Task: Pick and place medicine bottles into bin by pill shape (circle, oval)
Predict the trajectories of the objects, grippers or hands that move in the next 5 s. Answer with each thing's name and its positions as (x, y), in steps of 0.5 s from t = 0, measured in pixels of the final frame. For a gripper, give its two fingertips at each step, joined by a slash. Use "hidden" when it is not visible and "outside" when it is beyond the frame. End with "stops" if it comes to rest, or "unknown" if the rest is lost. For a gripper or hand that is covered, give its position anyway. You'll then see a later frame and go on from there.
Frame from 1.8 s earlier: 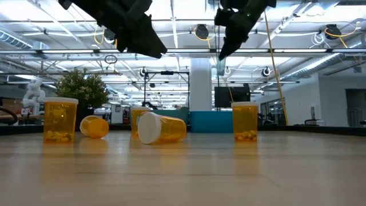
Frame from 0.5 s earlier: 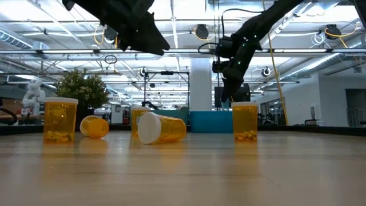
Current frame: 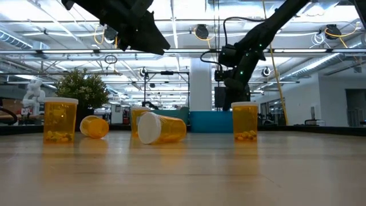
robot's left gripper: (165, 52)/(170, 47) (165, 52)/(170, 47) (165, 52)/(170, 47) (166, 51)/(171, 46) (166, 51)/(171, 45) (166, 50)/(171, 45) (166, 50)/(171, 45) (166, 50)/(171, 45) (170, 44)/(175, 39) (167, 51)/(173, 46) (164, 56)/(170, 51)
robot's right gripper: (224, 111)/(225, 111) (225, 114)/(226, 114) (223, 113)/(224, 113) (224, 113)/(226, 113) (226, 116)/(228, 116) (224, 115)/(226, 116) (223, 108)/(226, 109) (218, 89)/(225, 90) (206, 79)/(214, 83) (196, 101)/(205, 104) (195, 109)/(204, 111)

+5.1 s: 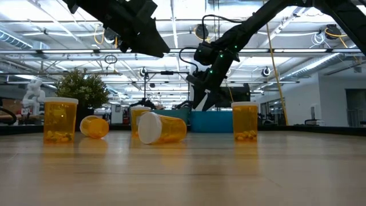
robot's left gripper: (164, 56)/(170, 51) (165, 54)/(171, 50) (164, 52)/(170, 48) (158, 49)/(163, 45) (151, 34)/(154, 29) (130, 42)/(136, 38) (125, 48)/(130, 37) (125, 48)/(131, 39) (130, 44)/(136, 33) (133, 44)/(139, 34) (131, 47)/(138, 39)
robot's right gripper: (195, 109)/(204, 111) (197, 107)/(205, 111) (191, 87)/(199, 92) (191, 88)/(200, 91) (190, 87)/(199, 89) (184, 83)/(194, 88) (186, 61)/(197, 71) (198, 62)/(209, 70) (200, 75)/(210, 82) (197, 87)/(206, 93) (200, 102)/(209, 107)

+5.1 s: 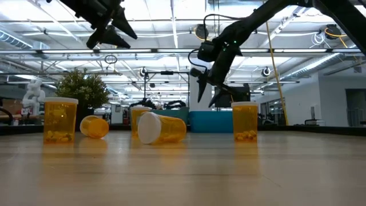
small pale yellow vial: hidden hidden hidden hidden hidden hidden hidden hidden (198, 85) (190, 55) (183, 39)
robot's left gripper: (131, 48)/(138, 39) (132, 46)/(139, 37) (132, 46)/(139, 37) (133, 46)/(139, 37) (133, 46)/(139, 37) (133, 46)/(140, 36) (132, 47)/(139, 38) (133, 46)/(139, 38) (135, 43)/(141, 34) (153, 29)/(157, 16) (168, 31)/(174, 9)
robot's right gripper: (200, 103)/(209, 107) (198, 113)/(208, 117) (200, 117)/(210, 120) (200, 120)/(210, 124) (199, 128)/(207, 131) (199, 128)/(205, 131) (199, 125)/(203, 127) (198, 114)/(203, 116) (200, 89)/(203, 92) (190, 49)/(192, 53) (178, 25)/(178, 30)

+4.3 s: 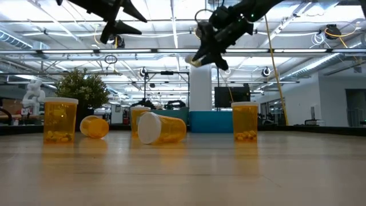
small pale yellow vial: (193, 61) (186, 45) (179, 29) (173, 18) (172, 23) (172, 27) (176, 41) (181, 52) (186, 52) stops
robot's left gripper: (143, 33)/(148, 22) (166, 30)/(172, 8) (169, 24)/(174, 8) (174, 19)/(176, 10) (174, 19)/(176, 13) (174, 31)/(176, 26) (173, 45)/(175, 44) (184, 53)/(187, 53) (187, 53)/(190, 53) (187, 54)/(190, 54) (185, 55)/(188, 55)
robot's right gripper: (194, 62)/(196, 66) (182, 33)/(183, 38) (174, 17)/(174, 22) (172, 14)/(172, 19) (171, 17)/(172, 26) (187, 4)/(189, 21) (184, 26)/(189, 38) (179, 36)/(186, 49) (184, 43)/(187, 49) stops

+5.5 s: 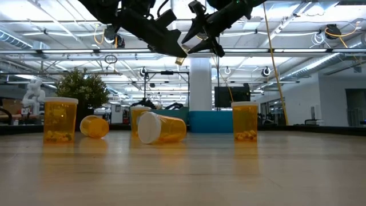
small pale yellow vial: (182, 55) (182, 57) (182, 57) (181, 58) (181, 59) (186, 62) (199, 71) (204, 90) (208, 105) (207, 113) hidden
robot's left gripper: (185, 56)/(187, 57) (184, 58)/(186, 59) (184, 59)/(186, 59) (183, 59)/(186, 60) (182, 59)/(186, 60) (176, 63)/(183, 65) (169, 65)/(179, 63) (162, 59)/(173, 54) stops
robot's right gripper: (182, 43)/(187, 52) (181, 44)/(187, 52) (181, 46)/(185, 54) (182, 48)/(187, 55) (182, 49)/(186, 54) (186, 52)/(190, 57) (198, 62)/(201, 66) (204, 81)/(208, 84) (205, 98)/(209, 100) (204, 106)/(208, 107) (201, 110)/(204, 111)

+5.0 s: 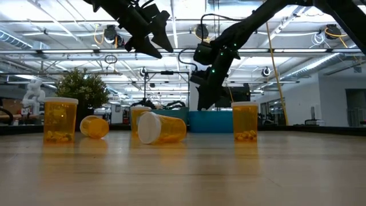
robot's right gripper: (201, 110)/(204, 111) (199, 111)/(203, 112) (198, 110)/(201, 111) (199, 112)/(203, 114) (198, 110)/(204, 112) (200, 96)/(207, 100) (221, 96)/(220, 98) (225, 103)/(222, 103) (229, 116)/(226, 116) (230, 123)/(227, 122) (233, 128)/(229, 127)

